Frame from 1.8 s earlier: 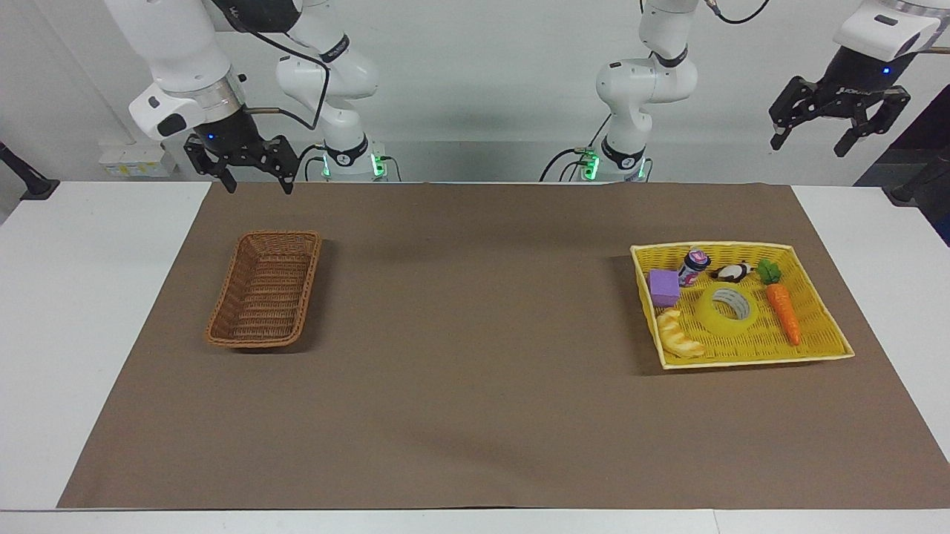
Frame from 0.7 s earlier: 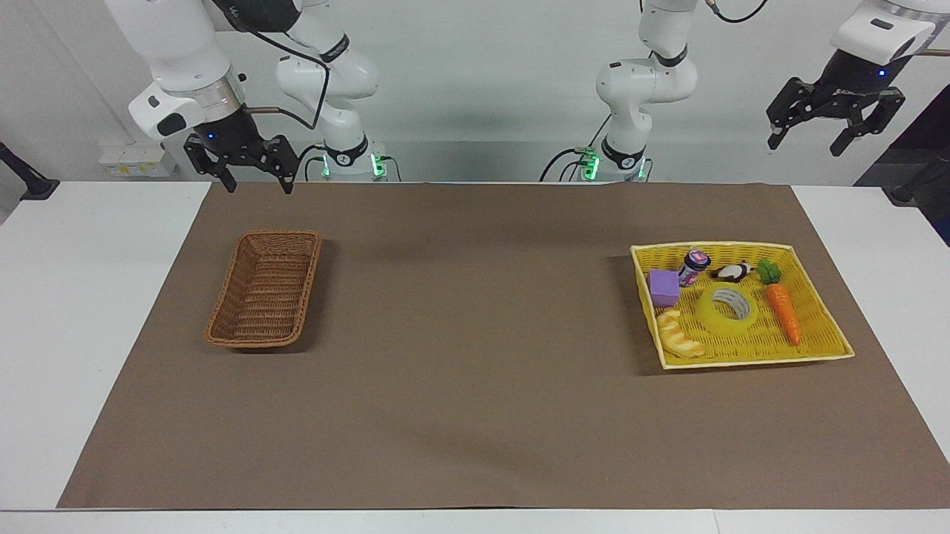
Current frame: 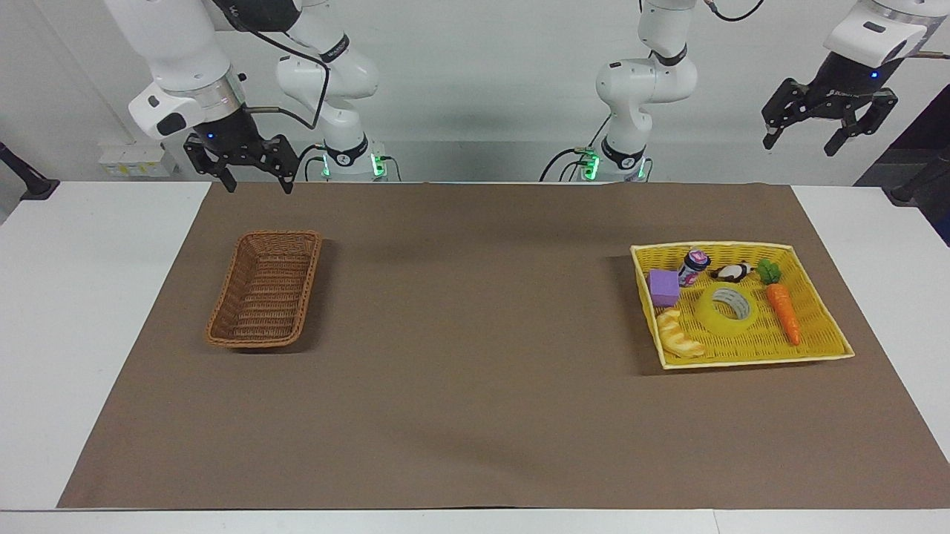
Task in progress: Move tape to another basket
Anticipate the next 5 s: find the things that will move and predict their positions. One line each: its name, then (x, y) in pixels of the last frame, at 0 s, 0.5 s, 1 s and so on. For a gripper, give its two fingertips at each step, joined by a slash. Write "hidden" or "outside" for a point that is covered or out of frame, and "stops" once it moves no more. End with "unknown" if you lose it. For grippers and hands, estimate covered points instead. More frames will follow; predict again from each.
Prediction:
yellow tape roll: (727, 309) (727, 309) (727, 309) (727, 309) (727, 309) (727, 309) (727, 309) (727, 309) (735, 314) (729, 315) (697, 311)
robot's left gripper: (771, 146)/(828, 151) (767, 144)/(825, 150) (767, 164)/(823, 169) (766, 228)/(815, 232) (750, 266)/(795, 270) (739, 299)/(781, 301) (730, 307)/(769, 309) (742, 311)/(751, 312) (753, 317)/(763, 317) (763, 321)/(773, 321) (710, 317)/(720, 318)
robot's right gripper: (235, 188)/(287, 189) (235, 188)/(287, 189) (235, 188)/(287, 189) (235, 187)/(287, 189) (234, 187)/(287, 189) (232, 187)/(285, 189) (233, 188)/(285, 190) (238, 191)/(290, 192) (253, 206)/(303, 206) (299, 217)/(343, 210) (355, 221)/(394, 209)

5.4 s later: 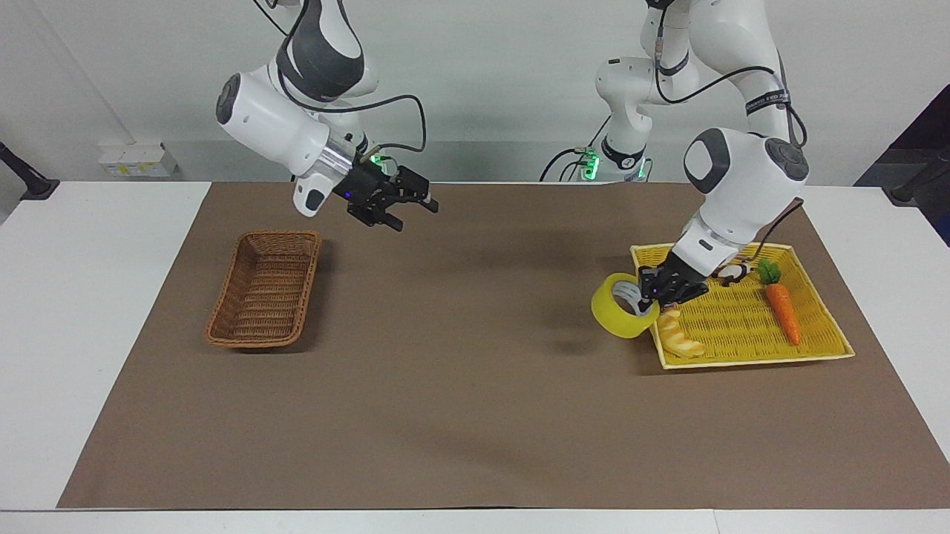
yellow tape roll: (625, 306) (563, 280) (526, 259) (512, 248) (511, 247) (510, 248) (507, 250) (506, 255) (506, 257) (500, 256) (483, 255)
robot's left gripper: (644, 310)/(653, 312) (567, 281)/(575, 284) (536, 263)/(544, 266) (525, 253)/(534, 255) (526, 255)/(534, 257) (525, 255)/(533, 258) (524, 255)/(535, 258) (517, 249)/(547, 260) (531, 252)/(570, 265) (625, 250)/(676, 257) (729, 201)/(788, 205)
robot's right gripper: (401, 227)/(434, 210) (465, 238)/(495, 219) (479, 250)/(509, 236) (484, 251)/(514, 238) (491, 251)/(513, 241) (494, 250)/(513, 242) (493, 251)/(511, 243) (494, 251)/(511, 244) (493, 251)/(511, 244) (483, 252)/(500, 245) (431, 243)/(449, 234)

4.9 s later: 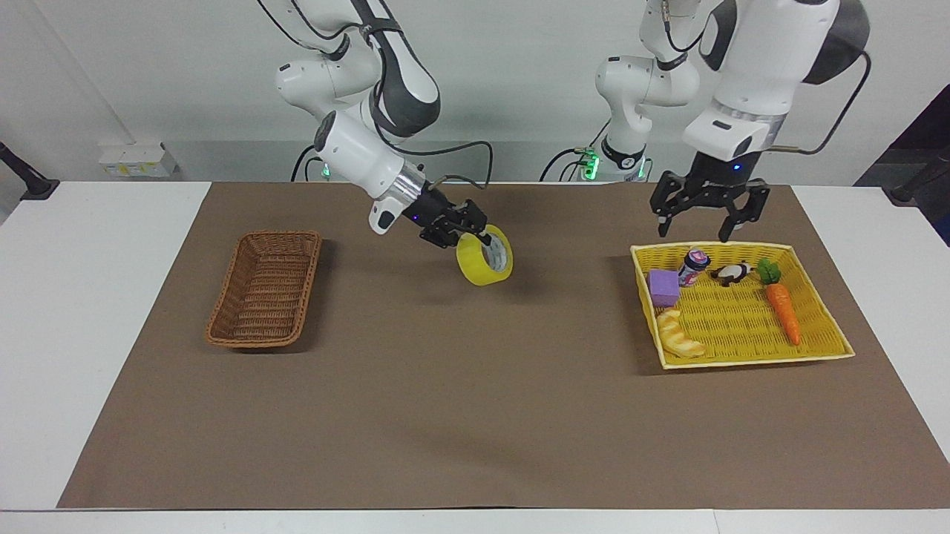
yellow tape roll: (485, 255) (468, 253) (338, 242) (279, 245) (249, 255) (263, 275) stops
robot's left gripper: (711, 210)/(770, 214) (758, 191)/(818, 195) (771, 179)/(829, 184) stops
robot's right gripper: (447, 246)/(465, 238) (355, 235)/(374, 228) (277, 236)/(300, 231) (236, 236)/(262, 233) (242, 254)/(265, 253) (252, 266)/(275, 265) (242, 265)/(280, 263) (212, 258)/(257, 258) (209, 236)/(257, 243) (209, 201)/(260, 206) (221, 188)/(273, 194)

